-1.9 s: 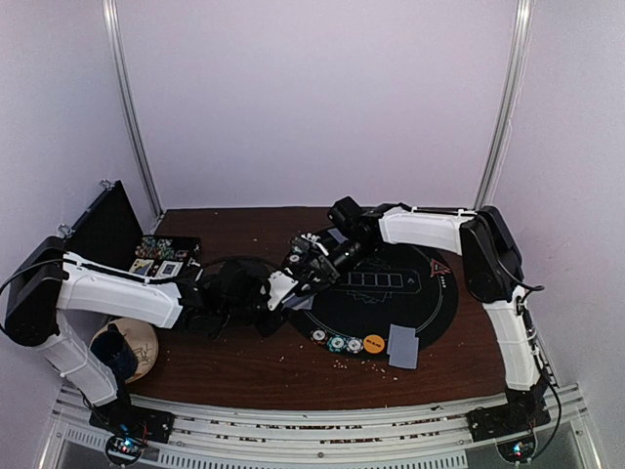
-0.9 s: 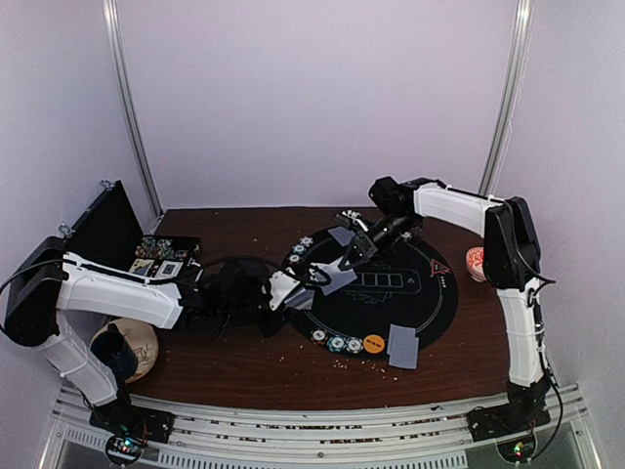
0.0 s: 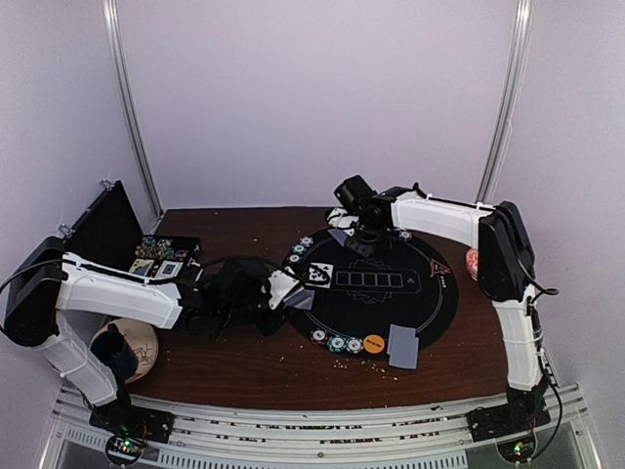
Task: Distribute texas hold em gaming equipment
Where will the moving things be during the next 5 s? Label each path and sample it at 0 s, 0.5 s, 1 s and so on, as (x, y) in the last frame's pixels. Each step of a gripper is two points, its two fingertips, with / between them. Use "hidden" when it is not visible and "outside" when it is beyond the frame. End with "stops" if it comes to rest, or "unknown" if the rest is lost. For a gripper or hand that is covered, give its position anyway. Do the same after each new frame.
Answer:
playing card with blue back: (359, 245) (346, 272) (341, 279) stops
right gripper: (358, 246)/(362, 248) (345, 272)/(349, 274) (338, 281)/(342, 283) (333, 284)/(340, 286) (333, 284)/(341, 286) (338, 273)/(352, 277) (341, 254)/(362, 264) (321, 261)/(340, 273) (299, 282)/(314, 290) (297, 288)/(306, 294) (303, 288)/(307, 292)

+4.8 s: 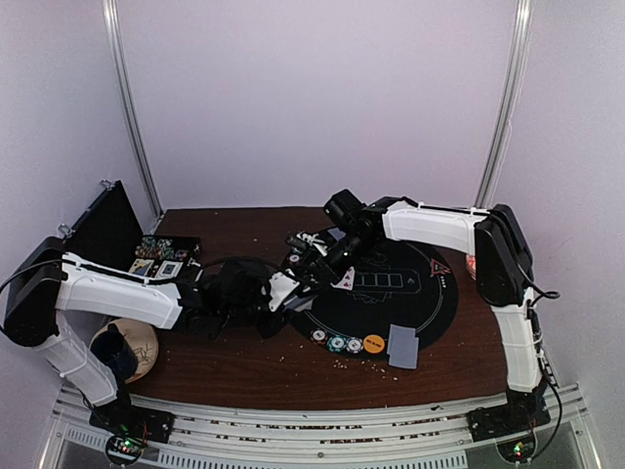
playing card with blue back: (298, 296) (312, 291) (330, 285) (356, 277) (356, 276) (356, 276) (356, 276) (356, 276) (354, 276) stops
right gripper: (297, 291)/(301, 295) (316, 282)/(320, 285) (339, 267)/(343, 270) (371, 234)/(383, 240) (375, 242)/(393, 251) (366, 259)/(379, 269) (359, 270)/(372, 279) (359, 271)/(372, 280) (359, 270)/(370, 277) (358, 268)/(366, 272) (358, 263)/(365, 266)

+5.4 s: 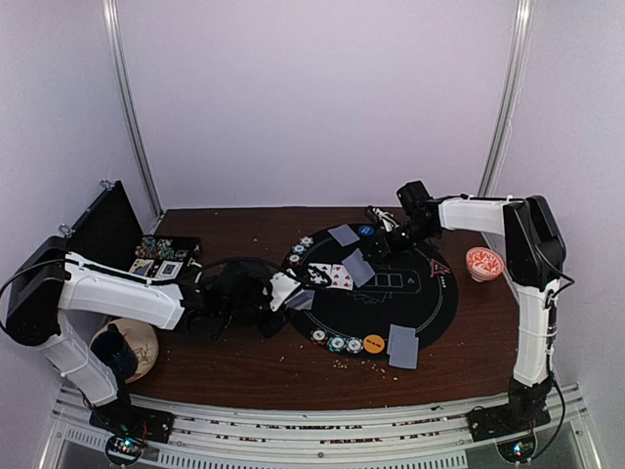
playing card with blue back: (358, 268) (389, 260) (391, 262) (391, 262) (391, 262) (387, 263) (384, 265) (382, 266) stops
right gripper: (365, 257)/(371, 260) (385, 234)/(399, 244) (388, 245)/(408, 256) (387, 250)/(403, 257) (387, 256)/(398, 259) (388, 258)/(397, 259) (390, 260)/(398, 260) (393, 250)/(404, 254) (395, 244)/(410, 251) (384, 262)/(404, 273) (373, 269)/(394, 281)

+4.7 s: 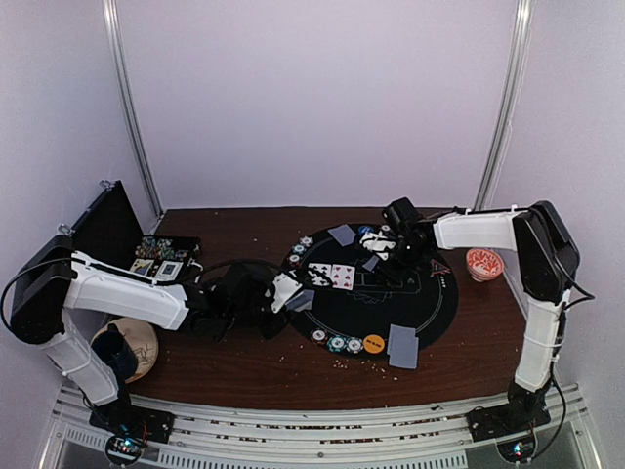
playing card with blue back: (380, 268) (380, 268) (382, 267) (386, 265) (386, 259) (381, 260) (375, 270) (371, 276) (371, 276) (371, 276) (367, 284)
right gripper: (376, 271)/(398, 283) (371, 268)/(391, 278) (373, 265)/(389, 274) (380, 265)/(391, 271) (386, 258)/(394, 263) (388, 252)/(397, 257) (383, 247)/(395, 255) (379, 252)/(394, 261) (377, 265)/(392, 272) (374, 277)/(389, 281) (373, 281)/(386, 284)

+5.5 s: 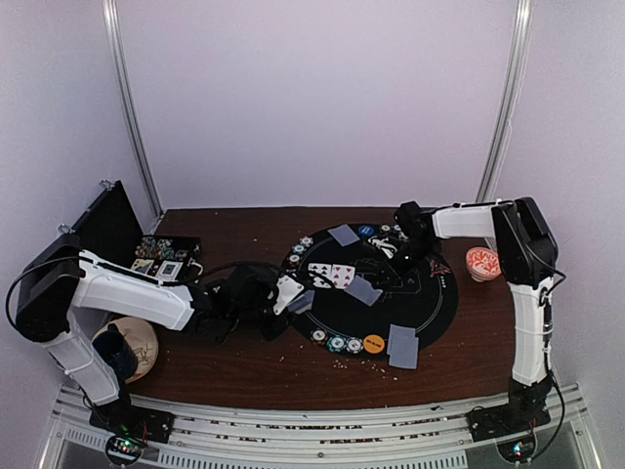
playing card with blue back: (363, 290) (372, 286) (374, 289) (373, 290) (371, 291) (372, 290) (375, 287) (381, 288) stops
right gripper: (373, 285)/(384, 287) (379, 271)/(402, 280) (377, 284)/(397, 289) (373, 293)/(392, 295) (369, 295)/(388, 298) (369, 294)/(388, 298) (372, 290)/(390, 296) (374, 286)/(395, 292) (376, 293)/(395, 298) (377, 294)/(395, 298) (380, 290)/(394, 294)

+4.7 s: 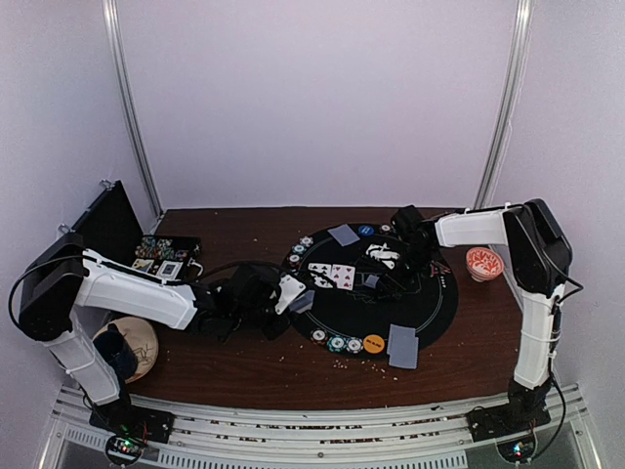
playing card with blue back: (381, 286) (381, 284) (384, 283) (381, 267) (373, 243) (379, 265) (387, 270) (386, 274) (376, 278) (371, 279) (369, 279)
right gripper: (378, 291)/(394, 296) (381, 288)/(394, 292) (383, 284)/(392, 287) (382, 266)/(387, 269) (378, 238)/(380, 242) (384, 260)/(387, 264) (395, 266)/(398, 269) (394, 271)/(396, 275) (384, 276)/(387, 279) (378, 277)/(381, 280) (374, 276)/(381, 283)

